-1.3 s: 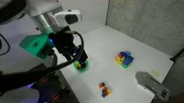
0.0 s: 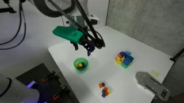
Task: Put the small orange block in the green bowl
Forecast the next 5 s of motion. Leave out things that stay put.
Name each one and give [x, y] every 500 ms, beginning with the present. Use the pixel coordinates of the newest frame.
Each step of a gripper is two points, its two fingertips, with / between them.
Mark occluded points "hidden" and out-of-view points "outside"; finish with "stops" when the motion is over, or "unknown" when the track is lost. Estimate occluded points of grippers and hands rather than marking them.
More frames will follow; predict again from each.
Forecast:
small black block: [103, 84] [103, 84] [103, 84] [103, 84] [103, 84] [103, 84] [103, 84] [104, 84] [106, 83] [107, 83] [107, 83]
gripper: [88, 56]/[77, 51] [97, 67]/[87, 61] [103, 77]/[94, 70] [106, 78]/[98, 71] [106, 80]/[99, 72] [103, 85]/[97, 77] [101, 87]/[96, 79] [101, 88]/[96, 80] [100, 88]/[96, 82] [99, 85]/[97, 82] [95, 75]/[93, 73]

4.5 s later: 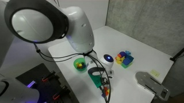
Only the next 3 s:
gripper: [99, 84]/[97, 82] [95, 75]/[93, 73] [84, 65]/[82, 63] [83, 62]/[77, 57] [88, 59]/[80, 54] [92, 52]/[82, 49] [81, 52]/[73, 46]

